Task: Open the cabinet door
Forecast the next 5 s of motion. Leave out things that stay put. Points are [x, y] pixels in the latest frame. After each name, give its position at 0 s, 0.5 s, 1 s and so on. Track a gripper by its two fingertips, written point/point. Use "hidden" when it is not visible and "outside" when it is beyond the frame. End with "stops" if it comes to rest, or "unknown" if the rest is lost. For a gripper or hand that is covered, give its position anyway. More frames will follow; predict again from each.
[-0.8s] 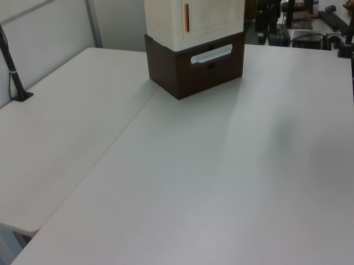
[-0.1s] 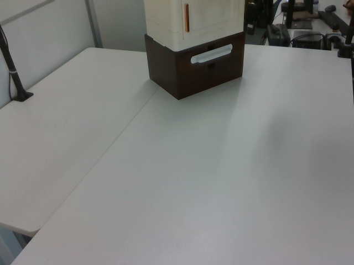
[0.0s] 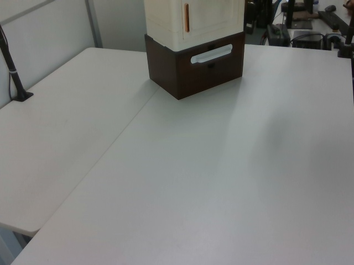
gripper: [260, 26]/[249, 35] [245, 22]/[233, 30] [227, 22]/[214, 29] [212, 22]/[197, 27] [203, 23]/[188, 27] [200, 19]/[185, 23] [198, 15]/[182, 20] stops

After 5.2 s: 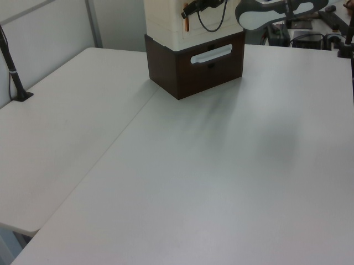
cream cabinet door with copper handle: [211, 13] [211, 13] [211, 13] [211, 13] [211, 13] [211, 14] [214, 16] [220, 18] [230, 19] [242, 20] [248, 19]
gripper: [198, 11]/[183, 18] [196, 8]/[183, 15] [190, 9]/[183, 14] [188, 11]/[183, 15] [187, 16]/[184, 18] [189, 17]/[186, 19] [196, 22]/[193, 23] [210, 25]/[207, 26] [232, 26]/[230, 28] [256, 28]/[253, 33] [268, 25]/[262, 35]

